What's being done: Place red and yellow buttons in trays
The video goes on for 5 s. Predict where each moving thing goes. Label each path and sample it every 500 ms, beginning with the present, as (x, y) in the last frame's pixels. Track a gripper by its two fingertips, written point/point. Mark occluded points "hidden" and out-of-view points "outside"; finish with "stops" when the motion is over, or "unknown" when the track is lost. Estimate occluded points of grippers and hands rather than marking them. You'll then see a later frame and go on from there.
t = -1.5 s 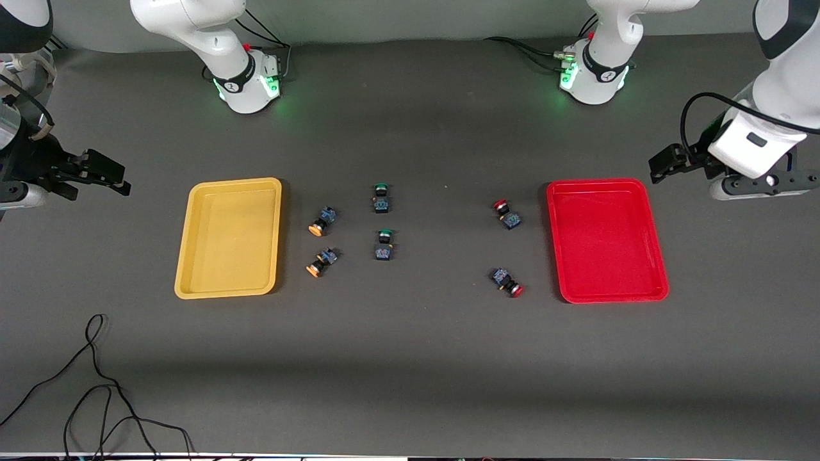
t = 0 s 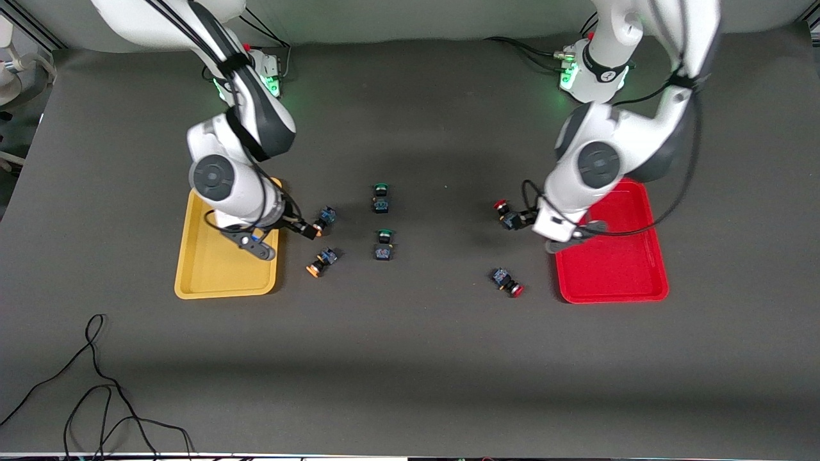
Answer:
yellow-capped button: (322, 222) (322, 222) (320, 221) (304, 217) (263, 209) (236, 205) (234, 207) (233, 207) hidden hidden (233, 207)
red-capped button: (506, 214) (506, 214) (507, 211) (556, 194) (641, 174) (637, 187) (614, 209) (601, 222) (601, 222) (601, 222) hidden
robot's left gripper: (520, 225)/(553, 211) (494, 227)/(520, 213) (501, 225)/(513, 218) (528, 213)/(542, 205) (666, 177)/(683, 171) (616, 212)/(630, 207) (595, 228)/(616, 221) (640, 170)/(683, 159) (646, 142)/(698, 134) (514, 231)/(554, 215) (488, 257)/(517, 243)
robot's right gripper: (283, 214)/(312, 232) (302, 207)/(326, 224) (316, 207)/(334, 221) (319, 211)/(327, 218) (264, 204)/(272, 211) (232, 200)/(240, 205) (232, 201)/(243, 208) (231, 210)/(255, 227) (288, 241)/(312, 263) (309, 253)/(329, 275) (320, 252)/(337, 269)

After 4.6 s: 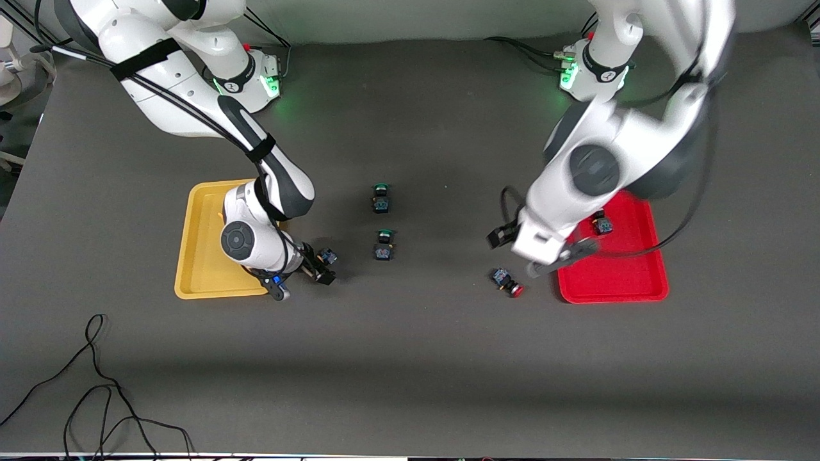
yellow-capped button: (322, 262) (321, 263) (294, 268) (256, 257) (243, 256) stops
red-capped button: (507, 282) (507, 282) (507, 282) (507, 282) (523, 266) (590, 210) (640, 192) (619, 226) (599, 260) stops
robot's left gripper: (501, 243)/(538, 227) (491, 260)/(518, 245) (499, 282)/(525, 266) (500, 285)/(516, 275) (508, 278)/(522, 270) (589, 198)/(608, 188) (627, 202)/(645, 196) (592, 256)/(606, 251) (593, 261)/(618, 252) (638, 197)/(681, 184) (666, 162)/(716, 154)
robot's right gripper: (311, 253)/(331, 274) (323, 253)/(336, 267) (295, 258)/(303, 266) (241, 249)/(250, 254) (233, 248)/(250, 260) (208, 244)/(235, 257) (156, 202)/(193, 205) (124, 159)/(167, 160) (126, 159)/(170, 158) (113, 170)/(159, 168) (108, 172)/(155, 167)

